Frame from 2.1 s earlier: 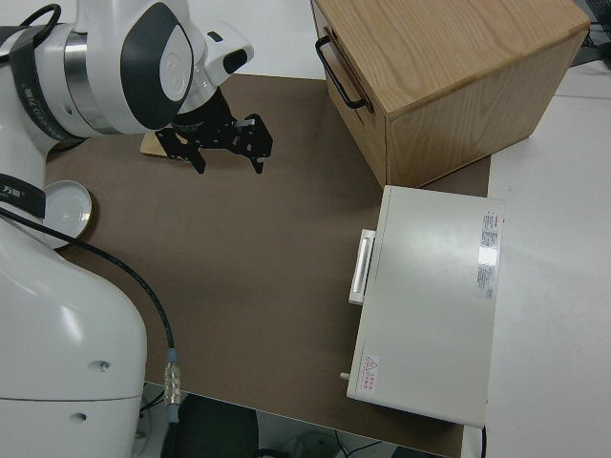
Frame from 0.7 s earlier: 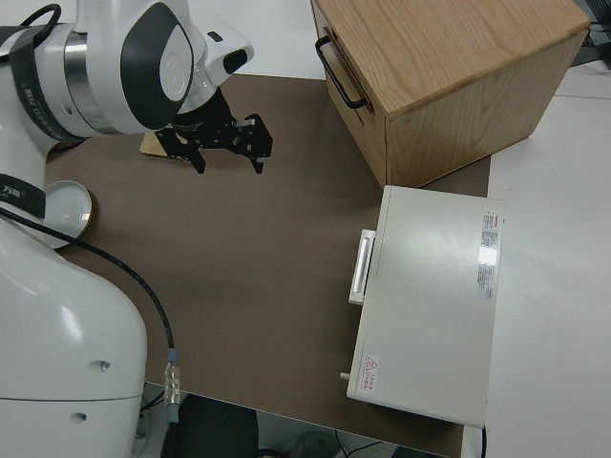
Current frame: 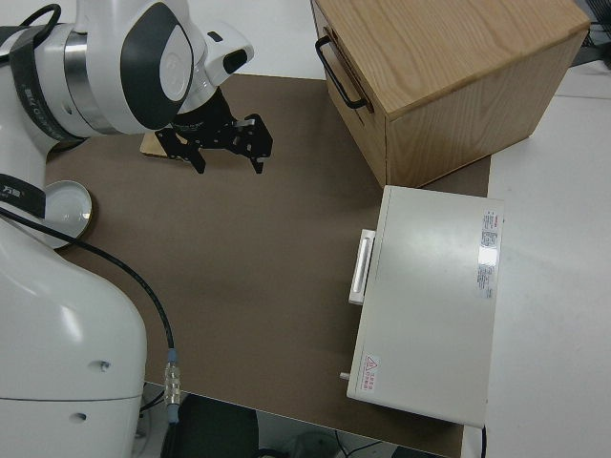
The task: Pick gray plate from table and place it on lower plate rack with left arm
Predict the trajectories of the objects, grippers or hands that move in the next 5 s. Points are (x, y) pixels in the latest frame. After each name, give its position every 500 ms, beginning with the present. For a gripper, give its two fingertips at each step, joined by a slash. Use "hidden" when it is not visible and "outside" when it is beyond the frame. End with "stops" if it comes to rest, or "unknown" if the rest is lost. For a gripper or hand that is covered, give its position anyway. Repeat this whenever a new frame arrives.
gray plate: (60, 215) (60, 215) (60, 215) (61, 214) (63, 212) (66, 210) (68, 209) (68, 209) (68, 208) (64, 205) (55, 198)
left gripper: outside outside (50, 202)/(19, 225) (49, 208)/(22, 227) (47, 211)/(26, 225) (44, 214)/(32, 223) (42, 216)/(35, 221) (42, 215)/(35, 221) (42, 215)/(35, 221) (38, 211)/(31, 217) (29, 204)/(23, 209)

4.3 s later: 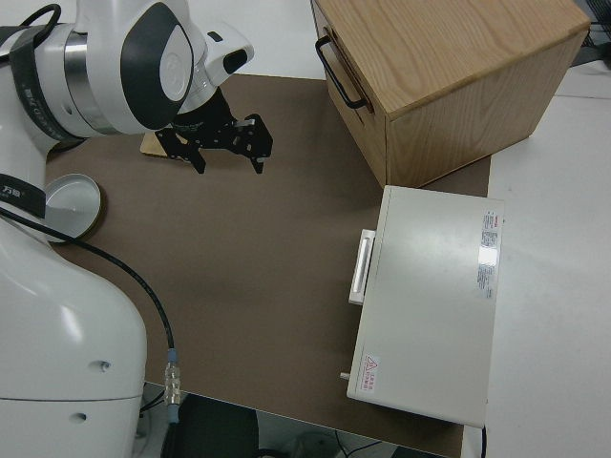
gray plate: (68, 208) (59, 201) (50, 194) (44, 190) hidden hidden hidden hidden hidden hidden hidden
left gripper: (42, 215)/(35, 220) (33, 207)/(27, 213) (25, 200)/(18, 205) (19, 195)/(12, 200) outside outside outside outside outside outside outside

